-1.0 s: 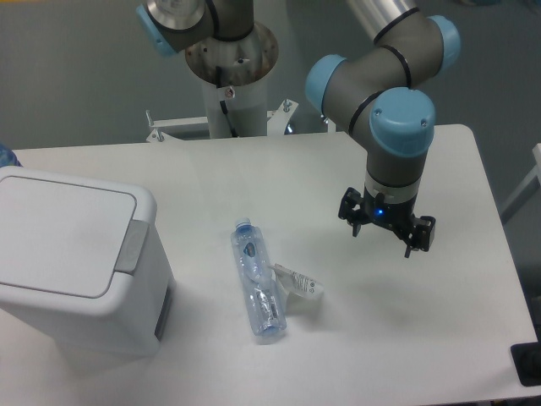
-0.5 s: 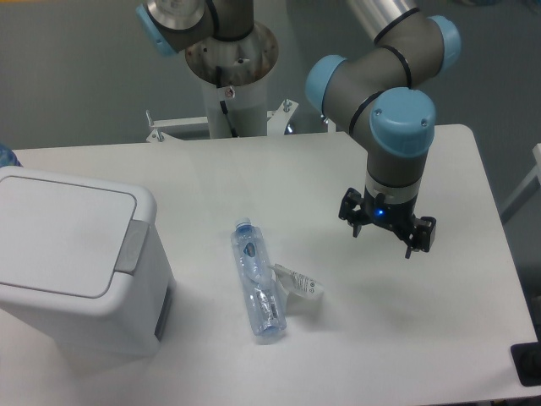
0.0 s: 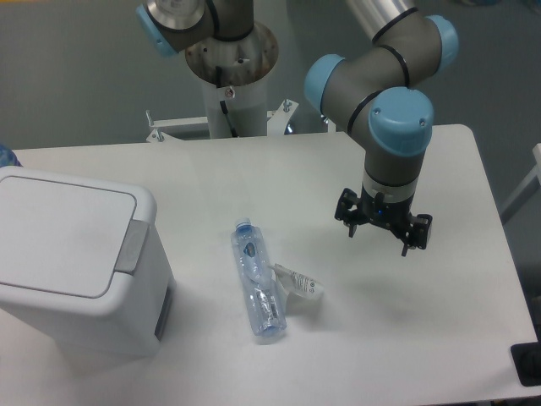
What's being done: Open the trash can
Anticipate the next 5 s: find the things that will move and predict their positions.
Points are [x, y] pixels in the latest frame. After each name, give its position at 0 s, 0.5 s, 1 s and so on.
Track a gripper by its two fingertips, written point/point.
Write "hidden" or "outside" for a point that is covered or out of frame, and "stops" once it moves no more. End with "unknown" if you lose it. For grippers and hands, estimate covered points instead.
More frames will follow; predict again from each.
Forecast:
gripper: [404, 249]/[356, 232] [396, 253]/[346, 242] [367, 266]/[315, 257] [343, 282]/[285, 277] [300, 280]/[238, 269] [257, 268]/[195, 254] [217, 263]/[155, 246] [203, 273]/[141, 254] [202, 273]/[140, 253] stops

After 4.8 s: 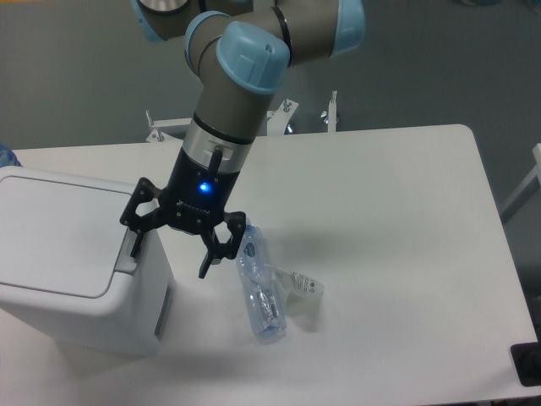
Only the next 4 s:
gripper: [199, 273]/[137, 254] [198, 273]/[137, 254] [198, 274]/[137, 255] [199, 275]/[138, 256] [200, 274]/[135, 253] [256, 293]/[193, 278] [311, 304]/[253, 293] [362, 297]/[306, 292] [374, 284]/[323, 269]

